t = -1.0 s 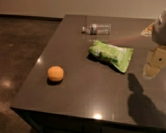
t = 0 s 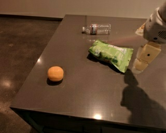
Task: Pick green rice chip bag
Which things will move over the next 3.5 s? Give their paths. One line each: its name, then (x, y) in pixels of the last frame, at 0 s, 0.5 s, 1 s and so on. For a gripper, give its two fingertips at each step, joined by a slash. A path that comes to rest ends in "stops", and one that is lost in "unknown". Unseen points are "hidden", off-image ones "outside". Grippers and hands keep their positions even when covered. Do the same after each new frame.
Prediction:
green rice chip bag: (112, 55) (112, 55) (112, 55) (112, 55) (111, 55) (111, 53) (110, 47) (109, 39)
robot gripper: (136, 72)/(136, 32) (122, 67)/(127, 34) (110, 64)/(118, 36) (107, 62)/(114, 40) (107, 61)/(113, 45) (108, 58)/(111, 49) (109, 50)/(111, 46) (110, 42)/(111, 39)

